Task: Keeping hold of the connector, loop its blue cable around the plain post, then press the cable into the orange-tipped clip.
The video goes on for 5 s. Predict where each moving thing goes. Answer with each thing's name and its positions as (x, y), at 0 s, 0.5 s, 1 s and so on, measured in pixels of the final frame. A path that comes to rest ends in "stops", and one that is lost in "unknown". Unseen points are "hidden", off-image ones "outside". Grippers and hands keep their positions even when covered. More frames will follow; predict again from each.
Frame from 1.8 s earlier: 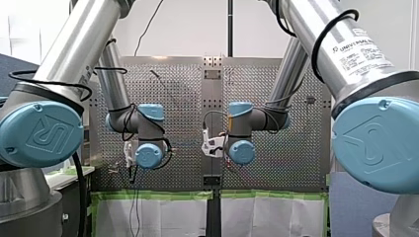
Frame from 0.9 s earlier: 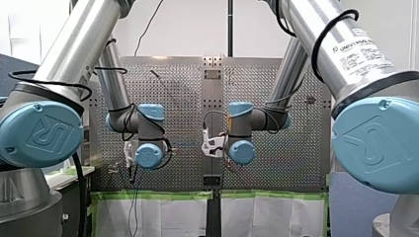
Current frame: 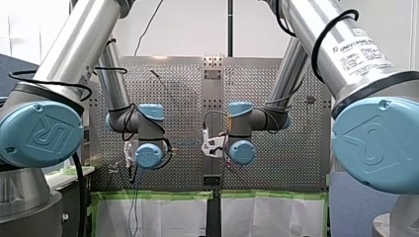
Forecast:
blue cable with connector: (149, 179) (149, 179) (149, 179) (149, 179) (149, 180) (145, 184) (142, 184) (143, 176) (144, 166) (144, 158) (143, 152)
robot's left gripper: (165, 145) (165, 145) (165, 145) (164, 145) (163, 146) (151, 155) (145, 158) (145, 147) (150, 122) (144, 104) (140, 91)
robot's right gripper: (225, 140) (225, 140) (225, 140) (225, 140) (224, 140) (217, 161) (217, 161) (214, 142) (217, 109) (221, 98) (219, 90)

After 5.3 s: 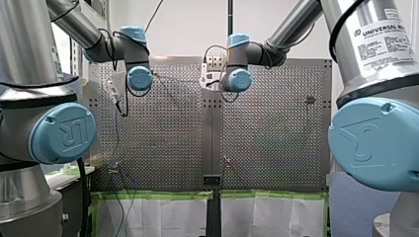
blue cable with connector: (143, 148) (144, 143) (143, 139) (141, 138) (136, 135) (128, 127) (129, 129) (130, 136) (134, 147) (137, 152) (140, 154)
robot's left gripper: (138, 76) (143, 72) (143, 58) (144, 57) (138, 46) (132, 44) (132, 53) (135, 65) (138, 76) (142, 82) (144, 88)
robot's right gripper: (218, 84) (216, 77) (214, 74) (214, 72) (212, 66) (212, 65) (212, 71) (212, 78) (212, 86) (210, 93) (207, 111)

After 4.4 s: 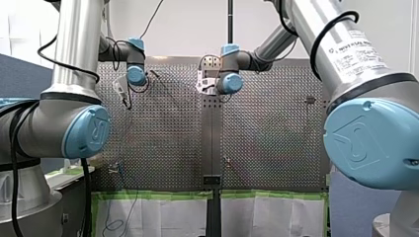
blue cable with connector: (136, 152) (139, 154) (142, 156) (144, 155) (144, 152) (145, 149) (146, 147) (147, 149) (148, 147) stops
robot's left gripper: (141, 81) (143, 86) (145, 92) (147, 96) stops
robot's right gripper: (211, 90) (208, 108) (206, 120) (205, 140) (206, 161) (217, 188) (231, 203) (238, 213) (240, 207) (243, 189) (245, 188)

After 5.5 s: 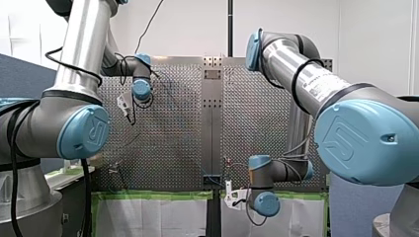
robot's left gripper: (144, 98) (143, 98) (141, 98) (141, 98) (138, 101) (133, 102) (130, 100) (133, 101) (131, 95) (135, 91) (133, 71)
robot's right gripper: (245, 194) (249, 186) (257, 169) (254, 174) (251, 176) stops

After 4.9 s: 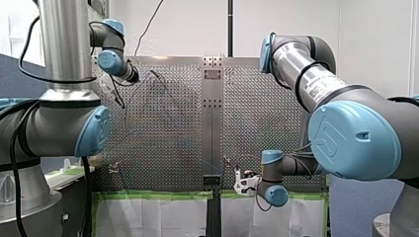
robot's left gripper: (134, 77) (133, 51) (144, 58) (150, 47) (152, 62) (150, 60) (145, 59) (148, 59) (148, 58) (143, 58) (144, 58)

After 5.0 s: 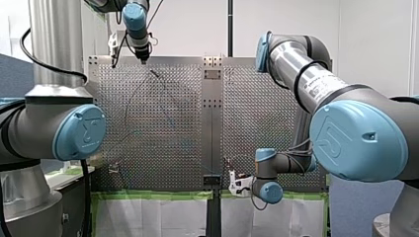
robot's left gripper: (144, 58) (158, 54) (173, 52) (176, 66) (167, 75) (169, 81) (170, 82) (168, 83) (167, 88) (166, 96) (167, 111)

